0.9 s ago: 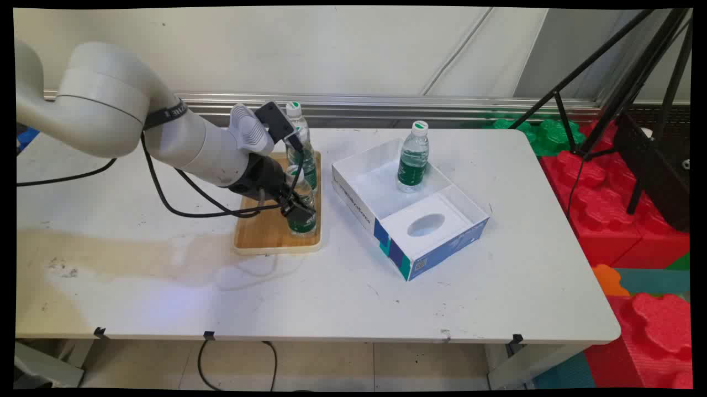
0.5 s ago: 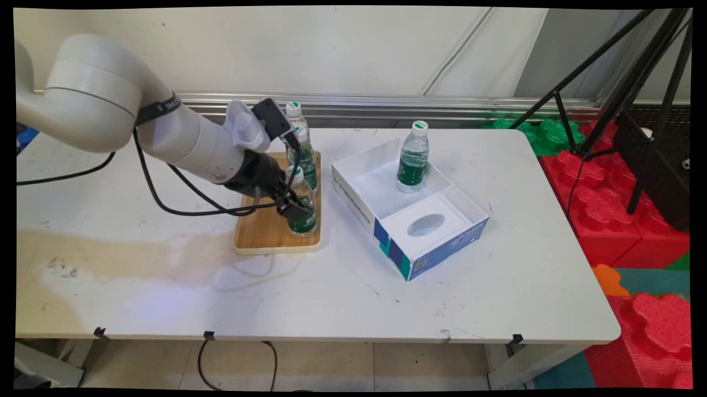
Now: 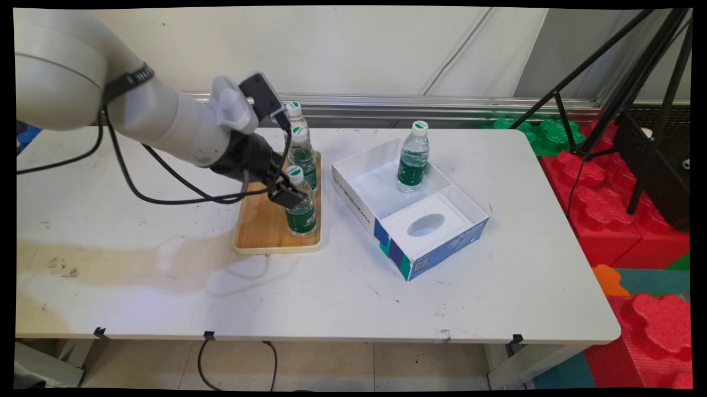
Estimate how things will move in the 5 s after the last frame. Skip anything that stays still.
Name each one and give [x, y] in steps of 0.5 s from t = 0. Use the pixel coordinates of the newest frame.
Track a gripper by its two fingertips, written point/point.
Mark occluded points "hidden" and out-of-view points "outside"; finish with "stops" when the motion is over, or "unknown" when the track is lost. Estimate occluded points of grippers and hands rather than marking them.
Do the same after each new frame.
water bottle with green label: [413, 159] [413, 159] [413, 159] [413, 159] [413, 159] [414, 159] [416, 158] [418, 153] [416, 130] [391, 103] [331, 96]
black robot gripper: [299, 204]/[304, 185] [323, 176]/[323, 158] [347, 148]/[343, 131] [374, 131]/[366, 115] [403, 143]/[392, 126] [422, 155]/[410, 139] [429, 159]/[417, 143] [436, 158]/[423, 143] [437, 135]/[423, 120] [412, 107]/[400, 92] [349, 100]/[344, 83]

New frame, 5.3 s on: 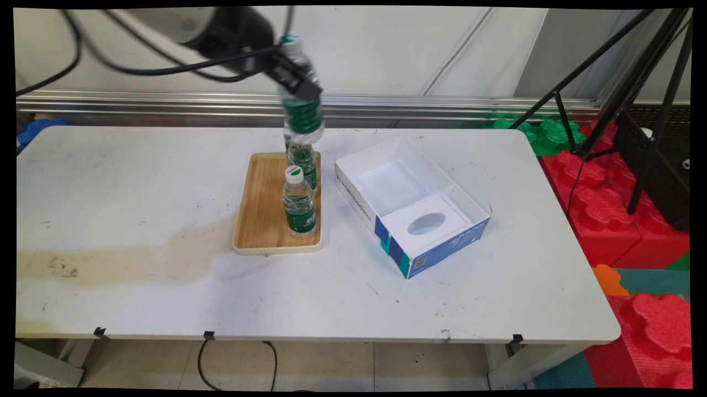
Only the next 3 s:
water bottle with green label: [299, 93] [249, 112] [227, 117] [235, 124] [244, 144] [251, 153] [259, 161]
black robot gripper: [316, 96]/[314, 78] [266, 115]/[267, 96] [243, 117]/[244, 100] [249, 123]/[250, 106] [258, 143]/[260, 128] [264, 153]/[266, 138] [270, 162]/[272, 147]

